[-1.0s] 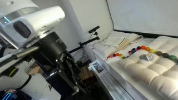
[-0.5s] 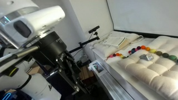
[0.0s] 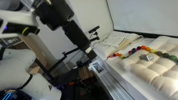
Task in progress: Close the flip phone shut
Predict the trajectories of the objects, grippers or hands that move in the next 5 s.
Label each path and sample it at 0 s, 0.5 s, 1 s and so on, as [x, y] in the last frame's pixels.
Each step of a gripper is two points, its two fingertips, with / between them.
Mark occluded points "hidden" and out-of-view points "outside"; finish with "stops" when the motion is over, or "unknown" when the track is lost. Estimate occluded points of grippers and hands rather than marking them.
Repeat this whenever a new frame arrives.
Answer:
gripper: [94, 57]/[85, 50] [119, 35]/[102, 34] [144, 50]/[120, 44] outside/[143, 42] outside/[149, 49] outside/[147, 53] [171, 57]/[145, 60] outside/[155, 55] outside/[157, 54] outside/[157, 55] [175, 53]/[154, 57]

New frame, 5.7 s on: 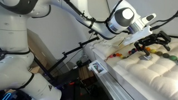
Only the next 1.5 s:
gripper: [169, 50]/[150, 55] [166, 50]/[148, 55] [165, 51]/[148, 56] [163, 48]/[146, 54]

